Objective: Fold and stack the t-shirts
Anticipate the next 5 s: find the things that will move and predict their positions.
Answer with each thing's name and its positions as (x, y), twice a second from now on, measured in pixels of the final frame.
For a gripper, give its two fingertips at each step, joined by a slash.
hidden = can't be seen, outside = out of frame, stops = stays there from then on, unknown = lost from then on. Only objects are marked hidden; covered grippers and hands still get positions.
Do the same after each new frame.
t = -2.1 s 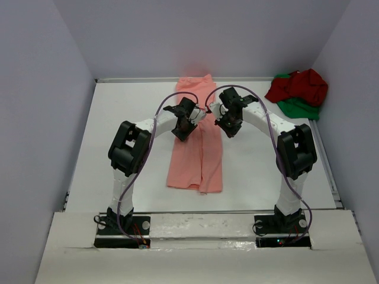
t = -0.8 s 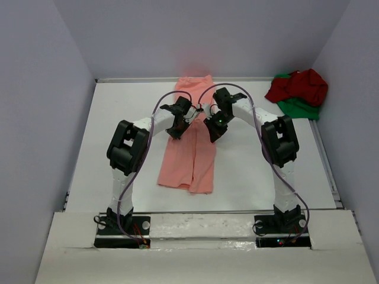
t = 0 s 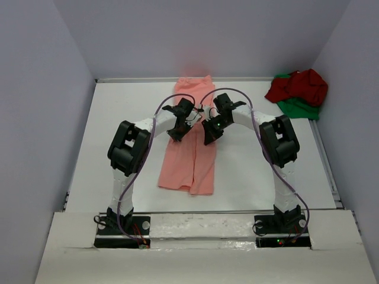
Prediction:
robot's left gripper: (177, 140)/(177, 140) (175, 139)/(175, 139) (174, 136)/(174, 136) (173, 141)/(173, 141) (172, 145)/(172, 145) (172, 123)/(178, 129) (141, 105)/(154, 111) (144, 115)/(152, 119) (156, 150)/(158, 151) (164, 152)/(165, 153) (151, 137)/(151, 137)
robot's right gripper: (205, 145)/(205, 145) (209, 147)/(209, 147) (211, 148)/(211, 148) (213, 149)/(213, 149) (213, 149)/(213, 149) (214, 149)/(214, 149) (211, 151)/(217, 146) (216, 137)/(223, 128) (233, 172)/(237, 167) (228, 167)/(228, 167) (201, 147)/(201, 147)

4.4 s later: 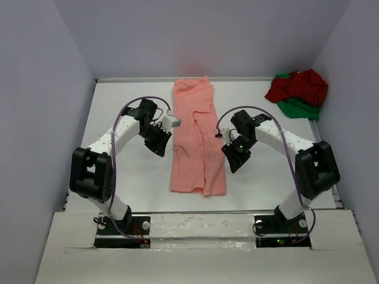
pink t-shirt: (197, 138) (197, 138) (197, 138) (197, 138) (192, 134) (194, 127) stops
robot's left gripper: (163, 154)/(164, 155) (156, 137)/(156, 137) (143, 136)/(143, 136) (136, 137)/(137, 138) (132, 138)/(134, 139) (132, 138)/(134, 139) (135, 137)/(138, 139) (148, 133)/(149, 133) (157, 143)/(158, 144) (162, 150)/(163, 150) (163, 155)/(164, 155)
robot's right gripper: (231, 172)/(234, 169) (205, 148)/(205, 148) (203, 166)/(203, 166) (204, 168)/(204, 168) (198, 161)/(198, 161) (199, 149)/(199, 149) (199, 149)/(201, 146) (209, 137)/(211, 133) (227, 159)/(230, 156) (222, 164)/(226, 162) (219, 167)/(224, 164)

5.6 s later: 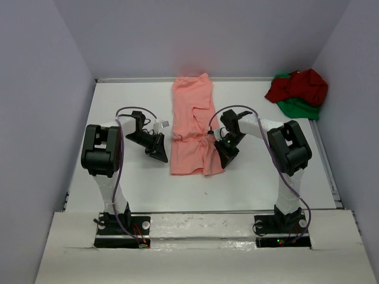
robot's left gripper: (168, 161)/(168, 161) (172, 166)/(175, 166) (171, 167)/(173, 168) (169, 163)/(173, 163) (169, 162)/(171, 163) (169, 171)/(170, 172) (175, 168)/(177, 169) (175, 170)/(177, 171) (174, 170)/(176, 171) (174, 170)/(176, 171) (180, 173)/(180, 173)

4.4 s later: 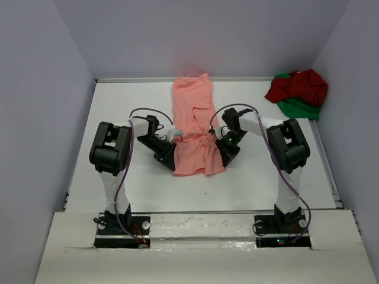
pink t-shirt: (197, 128) (197, 127) (198, 127) (198, 126) (198, 123) (197, 120) (195, 115) stops
robot's left gripper: (174, 169)/(176, 170) (179, 173)/(179, 173) (180, 167)/(180, 167) (185, 163)/(185, 163) (185, 162)/(185, 162) (185, 148)/(185, 148) (176, 134)/(176, 134) (174, 130)/(174, 130) (174, 128)/(174, 128) (175, 124)/(175, 124) (174, 122)/(174, 122)
robot's right gripper: (224, 166)/(224, 166) (224, 168)/(224, 168) (225, 168)/(225, 168) (227, 159)/(227, 159) (225, 152)/(225, 152) (222, 144)/(222, 144) (219, 133)/(219, 133) (220, 123)/(220, 123) (218, 124)/(218, 124) (217, 115)/(217, 115) (216, 114)/(216, 114)

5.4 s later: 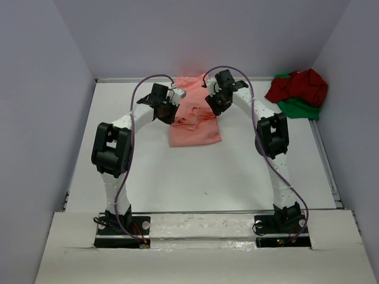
robot's left gripper: (173, 120)/(174, 121) (157, 102)/(172, 111) (97, 105)/(119, 106) (80, 126)/(103, 124) (81, 128)/(105, 127) (83, 129)/(106, 128) (84, 129)/(107, 129) (84, 129)/(107, 129) (96, 128)/(118, 131) (110, 131)/(129, 135) (113, 132)/(132, 136)
robot's right gripper: (214, 115)/(219, 111) (217, 111)/(229, 99) (205, 113)/(215, 98) (187, 138)/(193, 125) (187, 128)/(187, 128) (182, 126)/(182, 126) (185, 122)/(185, 122) (193, 106)/(193, 106) (204, 92)/(204, 92) (230, 107)/(235, 101) (219, 139)/(225, 134)

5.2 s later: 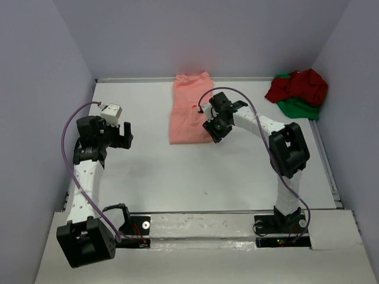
robot's right gripper: (214, 142)/(220, 137) (210, 129)/(215, 124) (218, 133)/(223, 129) (215, 136)/(220, 132) (213, 137)/(217, 133) (213, 137)/(214, 136) (216, 138)/(216, 138) (219, 138)/(221, 136) (223, 143)/(226, 140) (222, 144)/(225, 141) (222, 146)/(225, 143)

